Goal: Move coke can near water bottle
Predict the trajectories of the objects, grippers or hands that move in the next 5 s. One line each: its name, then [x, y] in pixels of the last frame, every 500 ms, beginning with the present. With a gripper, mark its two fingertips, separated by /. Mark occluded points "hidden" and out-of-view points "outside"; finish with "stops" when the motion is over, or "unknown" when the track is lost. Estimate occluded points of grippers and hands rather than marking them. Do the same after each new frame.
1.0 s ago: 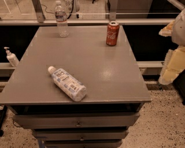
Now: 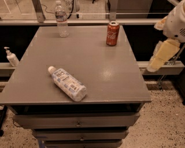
red coke can: [113, 34] [113, 34] [113, 34] [113, 34] [113, 34] [113, 34] [113, 34] [113, 33] [112, 30] [111, 30] [107, 27]
robot gripper with yellow fingers: [150, 69]/[155, 27] [136, 55]/[149, 22] [124, 45]/[141, 20] [118, 40]/[135, 21] [112, 38]/[130, 22] [108, 36]/[124, 23] [106, 35]/[118, 24] [107, 33]/[114, 26] [108, 29]/[112, 23] [106, 29]/[111, 24] [102, 27]/[106, 21]

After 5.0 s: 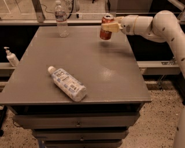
red coke can: [107, 27] [97, 24] [89, 25] [83, 26] [79, 26] [76, 26] [74, 28] stops
robot gripper with yellow fingers: [102, 27]/[106, 21] [92, 24]/[96, 18] [84, 25]/[88, 18] [78, 26]/[82, 19] [74, 26]/[78, 19] [71, 27]/[75, 20] [69, 28]/[73, 21] [68, 29]/[72, 22] [68, 29]/[72, 22] [71, 30]/[79, 20] [74, 31]/[85, 17]

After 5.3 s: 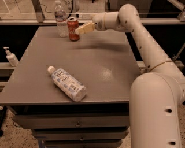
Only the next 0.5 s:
robot gripper with yellow fingers: [76, 32]/[90, 16] [91, 27]/[103, 10]

